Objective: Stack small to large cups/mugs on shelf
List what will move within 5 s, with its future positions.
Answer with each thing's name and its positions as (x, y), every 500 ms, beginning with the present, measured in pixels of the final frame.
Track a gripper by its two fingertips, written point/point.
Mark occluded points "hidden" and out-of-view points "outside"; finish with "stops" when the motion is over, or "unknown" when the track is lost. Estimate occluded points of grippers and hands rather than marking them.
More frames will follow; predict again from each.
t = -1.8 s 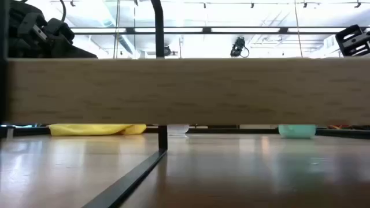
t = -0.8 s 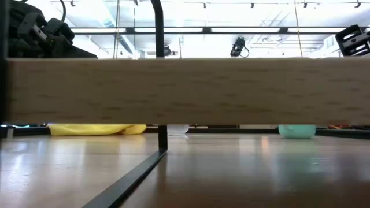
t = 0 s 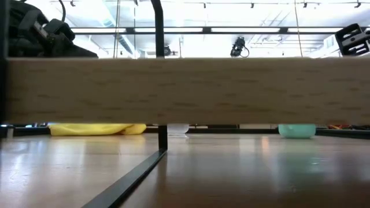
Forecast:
left gripper: (97, 55)/(97, 58) (102, 33)/(102, 36) (102, 30)/(103, 33) (102, 29)/(103, 33) (102, 28)/(102, 32) (102, 28)/(102, 31) (103, 32)/(103, 35) (105, 40)/(105, 43) (105, 40)/(105, 44) (105, 44)/(105, 48) (105, 48)/(105, 51)
right gripper: outside outside outside outside outside outside (212, 33)/(252, 43) (190, 78)/(226, 87) (185, 94)/(212, 102) (184, 98)/(208, 106) (182, 101)/(204, 108)

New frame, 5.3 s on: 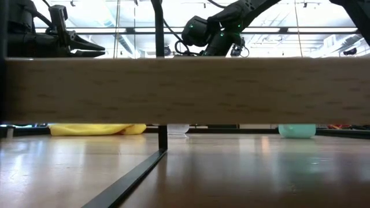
clear glass mug: (178, 118) (178, 118) (181, 117) (190, 106) (224, 53) (270, 2) (317, 9) (346, 13) hidden hidden hidden
right gripper: (181, 102)/(201, 109) (183, 106)/(197, 110) (187, 110)/(195, 112) (197, 102)/(200, 104) (230, 49)/(233, 50) (268, 1)/(271, 2) outside outside outside outside outside

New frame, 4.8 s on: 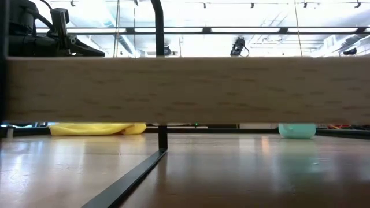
clear glass mug: hidden (369, 26) (273, 13) (271, 22) (267, 26) (275, 28) (266, 23) (273, 38) (273, 38) (285, 37) (285, 37)
right gripper: outside outside (282, 15)/(291, 17) (281, 27)/(290, 28) (279, 32)/(288, 33) (288, 35)/(297, 37) (281, 32)/(291, 34) (283, 43)/(302, 44) (282, 40)/(318, 38) (302, 7)/(344, 2) outside

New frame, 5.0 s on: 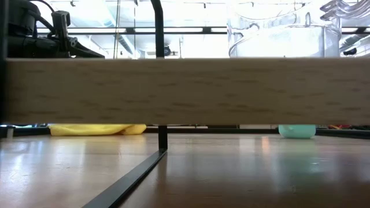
right gripper: outside outside outside outside outside outside outside (283, 38)/(318, 38) (283, 55)/(320, 56) (284, 82)/(323, 84) (287, 95)/(320, 97)

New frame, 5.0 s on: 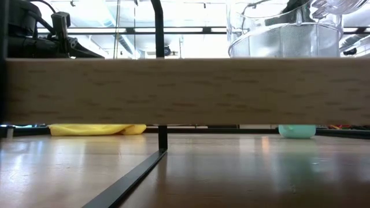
mint green cup: (297, 113) (297, 113) (297, 113) (297, 113) hidden hidden (294, 14) (349, 13) hidden hidden (357, 20)
left gripper: (105, 57)/(105, 60) (104, 60)/(104, 63) (104, 60)/(104, 63) (104, 60)/(104, 63) (104, 60)/(104, 63) (103, 61)/(103, 64) (103, 61)/(103, 64) (103, 62)/(103, 65) (103, 64)/(103, 67) (102, 65)/(102, 68) (101, 67)/(101, 70)
right gripper: (287, 95)/(320, 97) (290, 103)/(318, 104) (297, 105)/(313, 106) (303, 106)/(308, 107) (300, 91)/(305, 92) (297, 65)/(302, 66) (303, 7)/(308, 8) outside outside outside outside

